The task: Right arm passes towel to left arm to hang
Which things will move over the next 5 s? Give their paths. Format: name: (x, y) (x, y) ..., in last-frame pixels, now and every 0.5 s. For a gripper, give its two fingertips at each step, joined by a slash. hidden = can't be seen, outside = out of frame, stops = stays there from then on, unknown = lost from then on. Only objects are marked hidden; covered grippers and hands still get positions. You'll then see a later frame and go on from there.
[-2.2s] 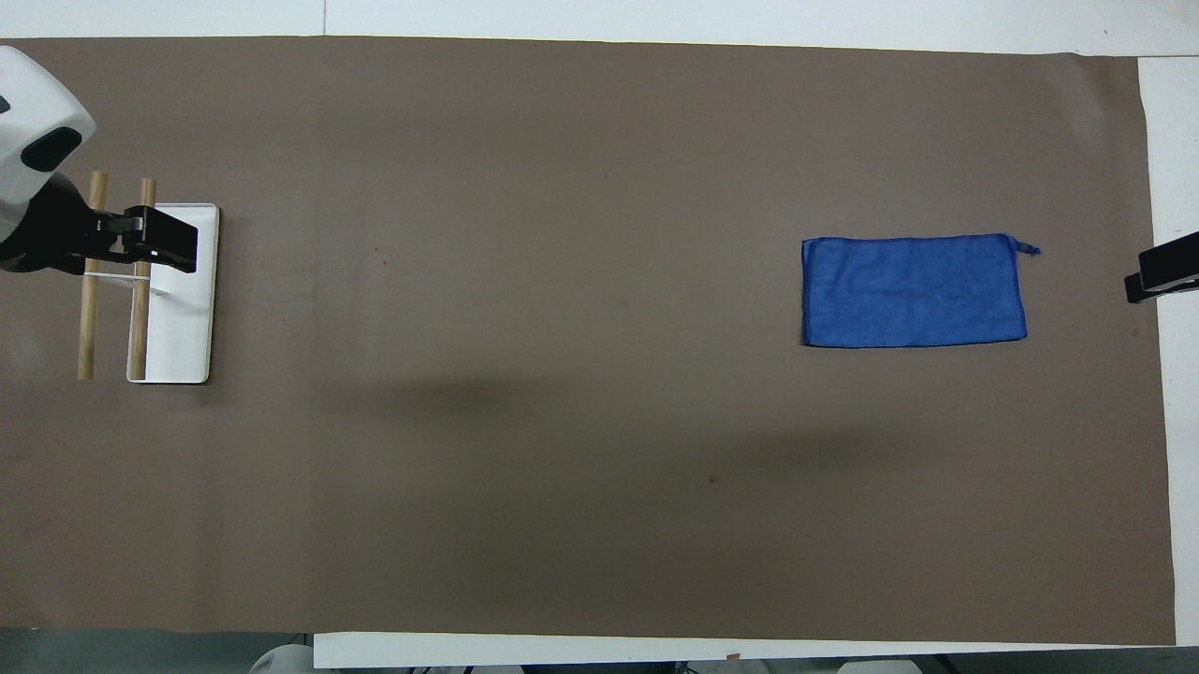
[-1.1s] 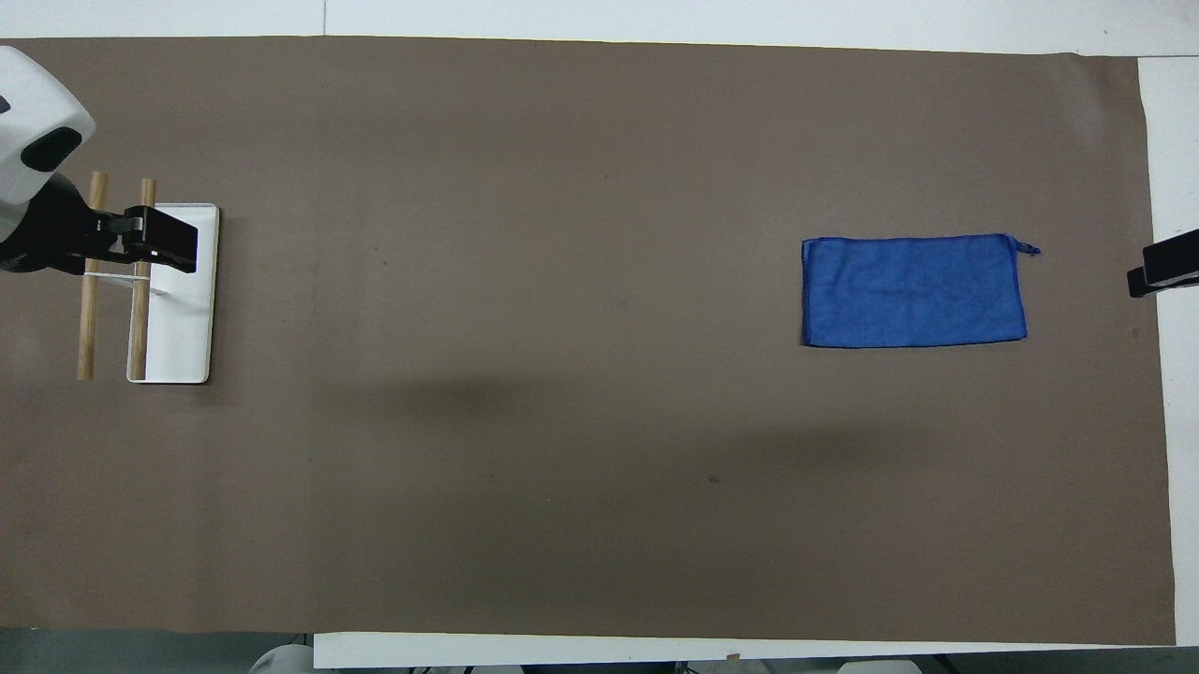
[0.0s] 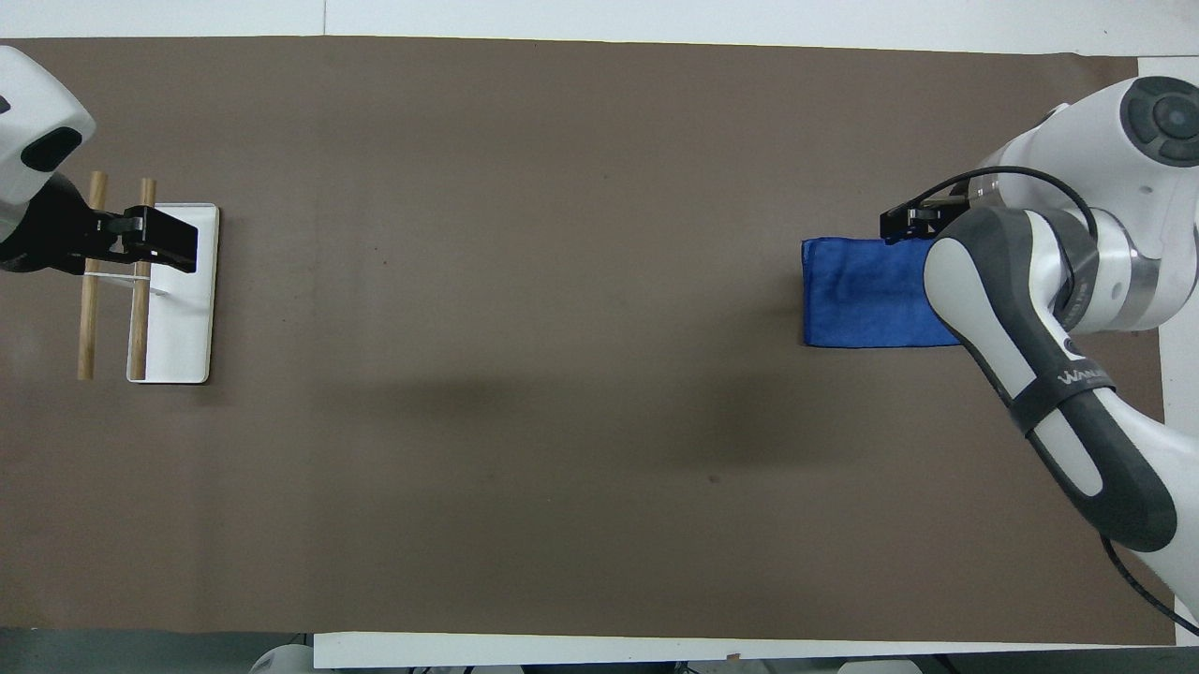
blue towel: (914, 290) (914, 290) (914, 290) (912, 290) (868, 286) (779, 278) (683, 266) (629, 248) (595, 223) (571, 200) (548, 182)
robot's left gripper: (183, 259)/(78, 262) (183, 259)/(78, 262) (183, 259)/(78, 262) (183, 259)/(78, 262) (183, 259)/(78, 262) (205, 254)/(102, 271) (230, 235)/(138, 278) (276, 187)/(223, 268) (351, 213)/(319, 301) (424, 193)/(412, 287) (472, 188)/(460, 283)
robot's right gripper: (961, 237)/(890, 236) (943, 256)/(881, 255) (933, 263)/(877, 265) (913, 265)/(891, 266) (895, 264)/(892, 264) (806, 238)/(804, 237) (709, 226)/(707, 223) (653, 212)/(651, 208) (632, 180)/(631, 176) (611, 156)/(611, 151) (591, 140)/(591, 136)

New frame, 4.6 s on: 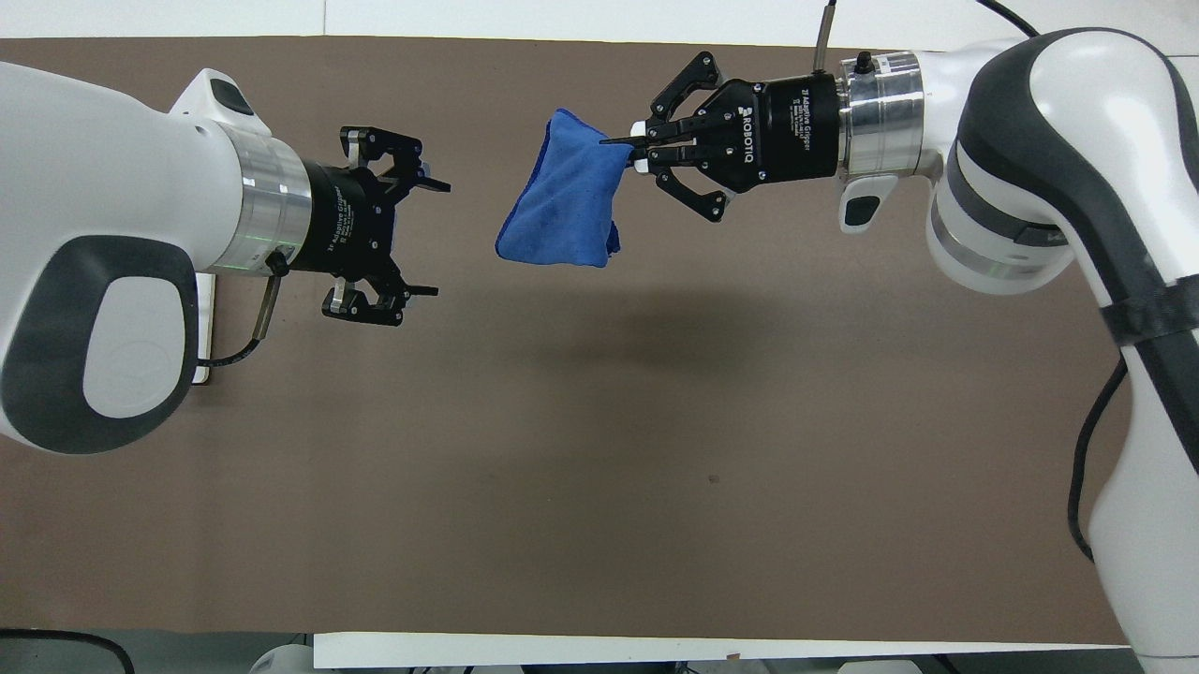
blue towel: (564, 197) (543, 178) (527, 180) (528, 178) (534, 176) (535, 179) (527, 197) (485, 238) (408, 215) (314, 250) (220, 270)
robot's left gripper: (435, 189)/(424, 283) (474, 187)/(463, 282) (480, 150)/(481, 242) (482, 145)/(489, 225) (490, 167)/(493, 196) (481, 163)/(483, 176) (476, 166)/(477, 174) (454, 178)/(453, 187) (362, 191)/(362, 194) (233, 231)/(232, 233) (149, 230)/(148, 233)
robot's right gripper: (602, 156)/(601, 152) (579, 138)/(579, 133) (563, 140)/(563, 135) (563, 140)/(563, 135) (563, 140)/(563, 135) (563, 151)/(564, 120) (609, 200)/(596, 92) (736, 221)/(677, 165) (932, 212)/(853, 196) (1146, 256)/(1039, 245) outside/(1143, 256)

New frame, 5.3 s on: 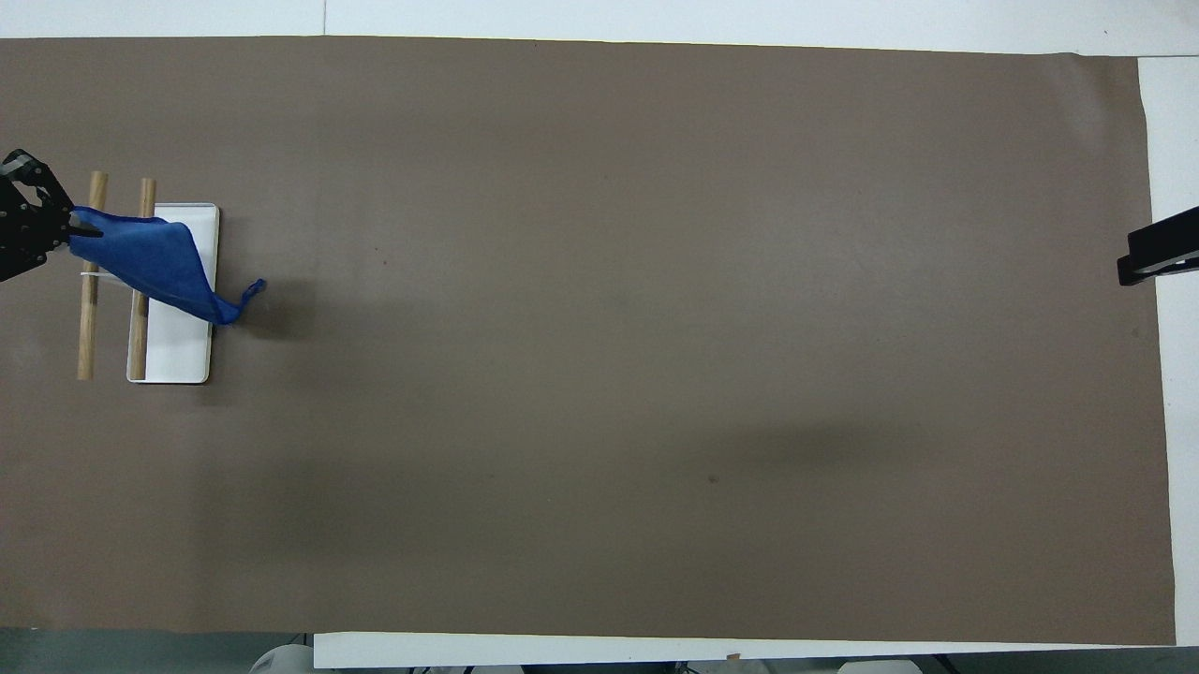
blue towel: (161, 264) (123, 257) (103, 264) (101, 267) (101, 268) (119, 269) (141, 271) stops
robot's left gripper: (85, 231)/(84, 233) (21, 216)/(19, 218) outside outside outside outside outside (96, 219)/(9, 234) (142, 225)/(41, 240) stops

